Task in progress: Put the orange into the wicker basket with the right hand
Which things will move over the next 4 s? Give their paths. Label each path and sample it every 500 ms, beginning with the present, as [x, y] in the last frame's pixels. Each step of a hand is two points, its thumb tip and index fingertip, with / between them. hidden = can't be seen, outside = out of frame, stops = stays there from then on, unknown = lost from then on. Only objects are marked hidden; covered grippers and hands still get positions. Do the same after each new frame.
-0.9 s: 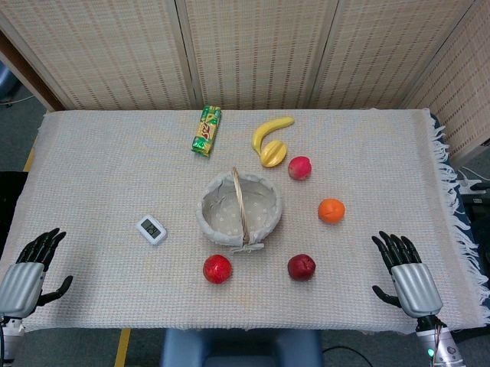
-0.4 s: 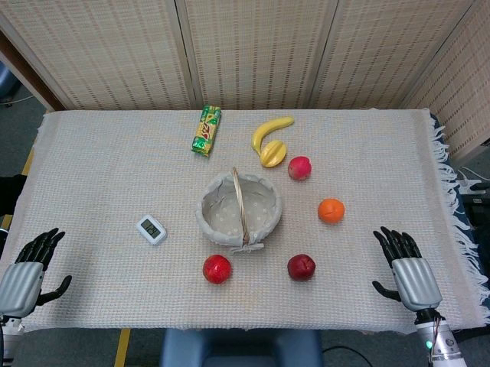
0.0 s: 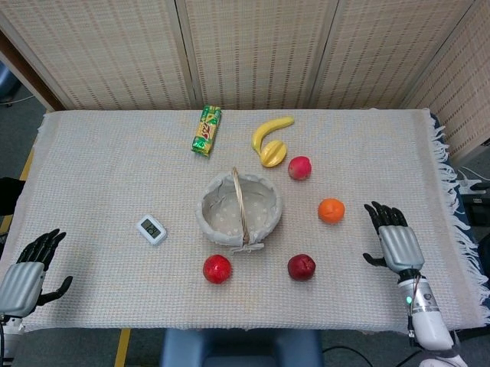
orange: [332, 210] [332, 210] [330, 213] [316, 206] [291, 208] [274, 206] [237, 207] [227, 216] [225, 222]
right robot hand: [364, 255]/[365, 205] [328, 236]/[328, 192] [319, 226]/[320, 184] [305, 216]/[309, 174] [280, 220]/[279, 182] [268, 220]/[264, 178] [259, 217]/[256, 170] [292, 229]/[286, 180] [368, 278]/[365, 228]

